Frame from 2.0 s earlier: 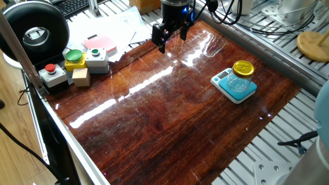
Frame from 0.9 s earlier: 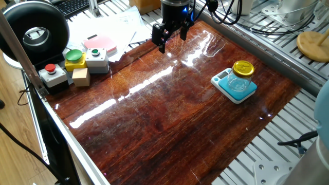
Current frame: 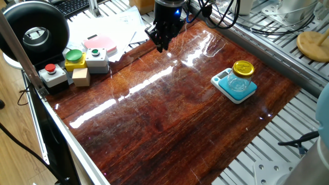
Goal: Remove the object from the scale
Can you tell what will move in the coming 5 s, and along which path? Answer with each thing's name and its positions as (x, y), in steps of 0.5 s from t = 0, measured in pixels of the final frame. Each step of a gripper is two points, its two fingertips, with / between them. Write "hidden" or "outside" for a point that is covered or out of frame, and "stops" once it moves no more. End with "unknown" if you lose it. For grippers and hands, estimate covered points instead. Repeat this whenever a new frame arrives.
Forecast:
gripper: (162, 49)/(162, 49) (160, 49)/(160, 49) (160, 48)/(160, 48) (161, 48)/(161, 47) (164, 51)/(164, 51) (177, 62)/(177, 62) (181, 67)/(182, 67) (181, 68)/(182, 68) (187, 70)/(187, 69) (203, 69)/(205, 67) (223, 70)/(228, 61)

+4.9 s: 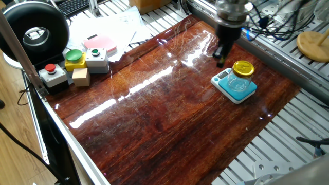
gripper: (218, 69)/(223, 63) (229, 71)/(236, 58) (233, 71)/(239, 56) (232, 71)/(237, 56) (238, 72)/(242, 56) (245, 74)/(248, 59) (243, 77)/(246, 61) (242, 77)/(245, 61) (240, 77)/(243, 61) (240, 77)/(243, 62) (240, 77)/(242, 65)

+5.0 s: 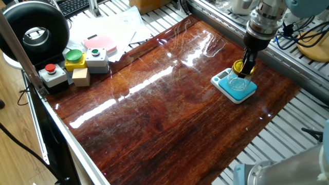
glass jar with gold lid: (241, 75) (240, 72) (238, 67) (235, 65) (233, 66) (230, 66) (213, 62) (196, 60) (186, 60) (175, 60) (166, 62)
gripper: (240, 77)/(242, 65) (239, 73)/(241, 67) (238, 65)/(240, 61) (235, 63)/(237, 60) (234, 62)/(235, 60) (233, 63)/(234, 61) (218, 58)/(220, 57) (193, 55)/(194, 54) (184, 55)/(185, 54) (177, 53)/(178, 53) (166, 57)/(167, 56)

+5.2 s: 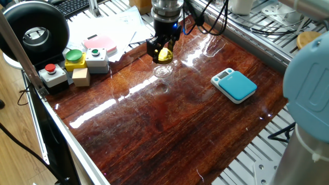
glass jar with gold lid: (163, 63) (160, 66) (158, 67) stops
gripper: (162, 59)/(163, 58) (157, 61)/(158, 61) (155, 63)/(156, 62) (153, 64)/(158, 61) (152, 66)/(159, 60) (151, 67)/(160, 59) (150, 67)/(161, 58) (150, 67)/(162, 57) (151, 67)/(163, 56) (154, 62)/(164, 52) (159, 52)/(169, 44)

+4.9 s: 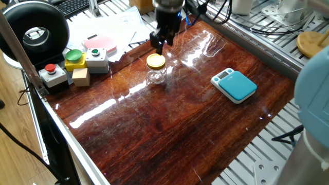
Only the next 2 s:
gripper: (159, 53)/(169, 44) (153, 47)/(164, 39) (159, 40)/(169, 34) (167, 36)/(169, 35) (170, 37)/(170, 37)

